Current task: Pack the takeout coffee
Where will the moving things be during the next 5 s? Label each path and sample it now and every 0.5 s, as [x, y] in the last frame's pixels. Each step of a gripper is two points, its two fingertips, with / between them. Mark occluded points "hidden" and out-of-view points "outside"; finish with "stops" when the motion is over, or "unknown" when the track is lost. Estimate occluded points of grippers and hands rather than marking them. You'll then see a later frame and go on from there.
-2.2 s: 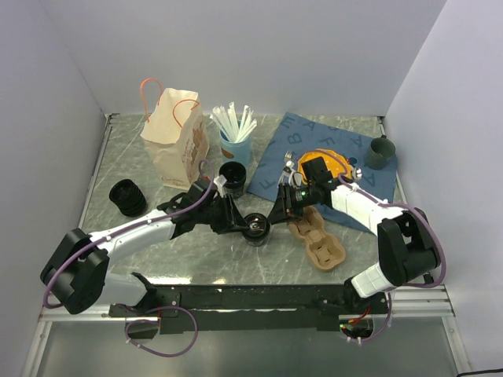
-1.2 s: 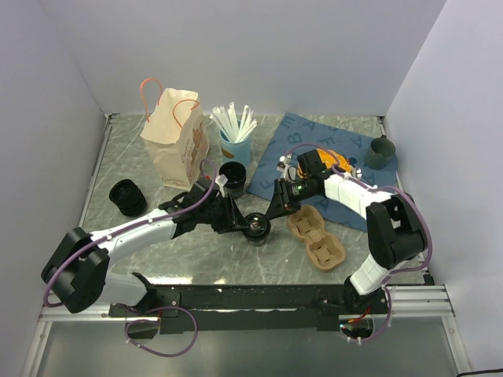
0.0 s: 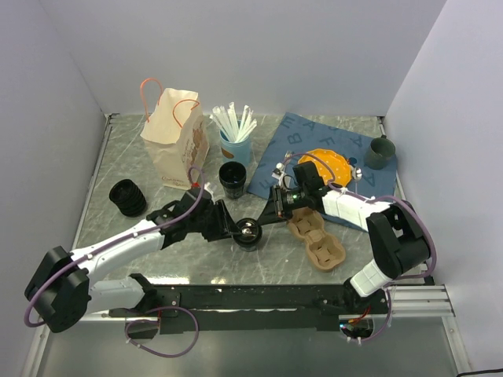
black lidded coffee cup: [248, 234] [247, 237] [246, 240] [247, 242] [243, 246] [242, 246] [239, 247] [239, 248] [238, 248] [237, 247] [236, 244]
robot's left gripper: [230, 236]/[239, 233] [223, 241]/[239, 236] [224, 243]/[240, 238] [227, 243]/[243, 238] [227, 241]/[243, 237] [227, 241]/[241, 237] [227, 243]/[237, 240] [227, 244]/[235, 242] [226, 244]/[234, 242] stops
robot's right gripper: [257, 223]/[258, 224] [255, 226]/[257, 226] [255, 230]/[256, 230] [255, 229]/[257, 230] [256, 236]/[259, 237] [255, 233]/[258, 234] [255, 229]/[260, 230] [257, 246]/[262, 247] [249, 251]/[254, 252] [250, 250]/[251, 250] [248, 239]/[252, 240]

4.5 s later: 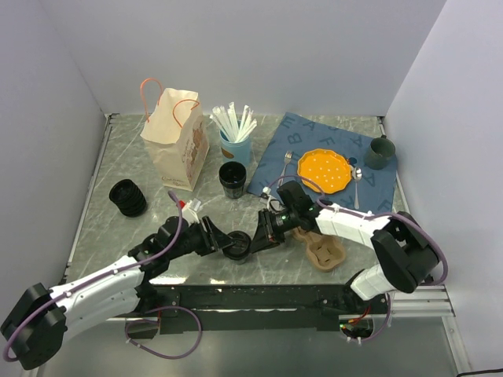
robot's left gripper: [227, 244]/[233, 241] [224, 244]/[231, 240] [227, 243]/[235, 238] [229, 240]/[240, 236] [225, 242]/[241, 239] [225, 240]/[241, 237] [220, 235]/[239, 234] [221, 232]/[238, 234] [224, 235]/[239, 236] [219, 240]/[234, 239] [221, 241]/[235, 239]
robot's right gripper: [250, 249]/[251, 250] [248, 239]/[252, 239] [250, 234]/[255, 234] [252, 227]/[263, 226] [246, 223]/[256, 222] [247, 226]/[256, 225] [253, 226]/[266, 229] [243, 232]/[258, 240] [245, 235]/[258, 242] [245, 232]/[255, 234] [246, 232]/[257, 233]

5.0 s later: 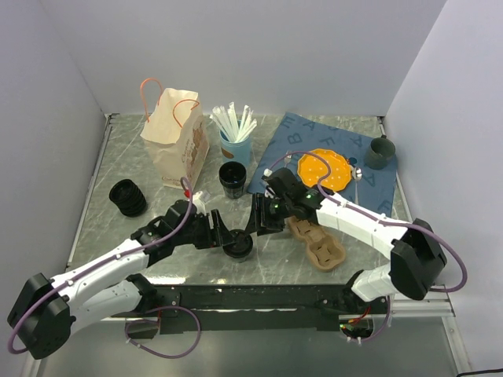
black lidded coffee cup: [238, 245] [238, 244] [238, 244] [238, 242] [238, 239] [237, 238] [237, 237] [237, 236] [237, 236] [235, 233] [233, 230]
robot's left gripper: [221, 241]/[235, 239] [226, 242]/[236, 239] [228, 242]/[235, 239] [225, 242]/[232, 237] [224, 243]/[234, 236] [225, 240]/[233, 235] [225, 239]/[233, 233] [226, 237]/[233, 232] [225, 238]/[233, 232] [225, 236]/[232, 231] [224, 235]/[230, 228]
robot's right gripper: [246, 232]/[257, 233] [248, 242]/[260, 244] [243, 242]/[253, 245] [241, 235]/[248, 237] [241, 232]/[247, 232] [241, 229]/[251, 231] [247, 224]/[257, 228] [246, 232]/[252, 236] [245, 233]/[250, 237] [245, 230]/[248, 232] [243, 224]/[247, 226]

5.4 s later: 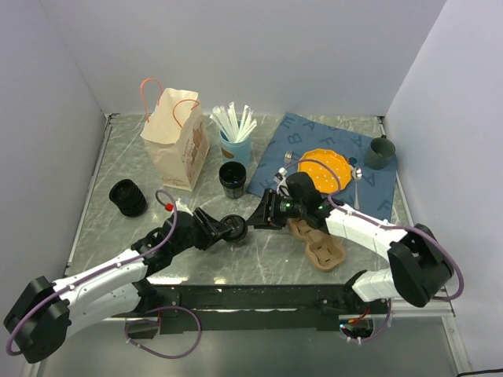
black lidded coffee cup: [233, 230] [234, 230] [232, 226] [230, 225] [231, 225] [230, 224] [229, 224] [233, 224] [242, 226] stops
robot's left gripper: [222, 236]/[229, 229] [223, 235]/[230, 228] [221, 233]/[228, 226] [220, 231]/[226, 224] [221, 232]/[227, 225] [221, 232]/[227, 224] [219, 231]/[225, 223] [223, 230]/[229, 222] [230, 230]/[238, 224] stops
robot's right gripper: [247, 222]/[254, 226] [245, 231]/[249, 234] [242, 229]/[243, 230] [240, 227]/[241, 228] [242, 226]/[247, 229] [239, 227]/[243, 229] [238, 229]/[240, 230] [238, 226]/[246, 228] [244, 215]/[252, 217] [247, 218]/[255, 220] [253, 219]/[262, 222]

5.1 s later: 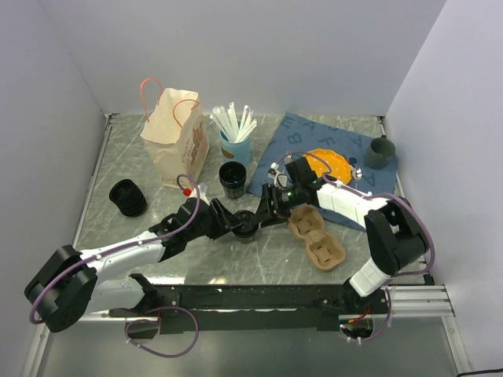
robot's left gripper: [233, 229]/[241, 224] [234, 230]/[242, 225] [234, 229]/[243, 225] [231, 228]/[246, 225] [230, 228]/[247, 225] [233, 220]/[252, 218] [229, 219]/[247, 215] [233, 241]/[248, 236] [234, 245]/[248, 238] [227, 246]/[242, 239] [221, 232]/[237, 226]
robot's right gripper: [252, 222]/[261, 225] [252, 225]/[257, 228] [252, 224]/[260, 228] [258, 221]/[267, 225] [257, 212]/[266, 215] [258, 213]/[267, 215] [254, 205]/[263, 207] [254, 209]/[262, 211] [249, 216]/[256, 218] [253, 223]/[260, 224] [253, 226]/[262, 230]

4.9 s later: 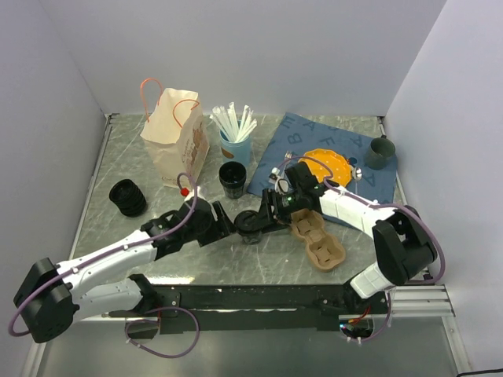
robot's left gripper: [220, 236]/[236, 229] [220, 234]/[236, 227] [225, 235]/[239, 229] [233, 236]/[246, 230] [234, 238]/[247, 232] [236, 238]/[247, 233] [242, 237]/[247, 234] [243, 236]/[245, 234] [251, 239]/[253, 237] stops
robot's right gripper: [252, 228]/[262, 231] [257, 227]/[268, 231] [262, 202]/[273, 203] [258, 204]/[265, 205] [257, 218]/[264, 219] stops

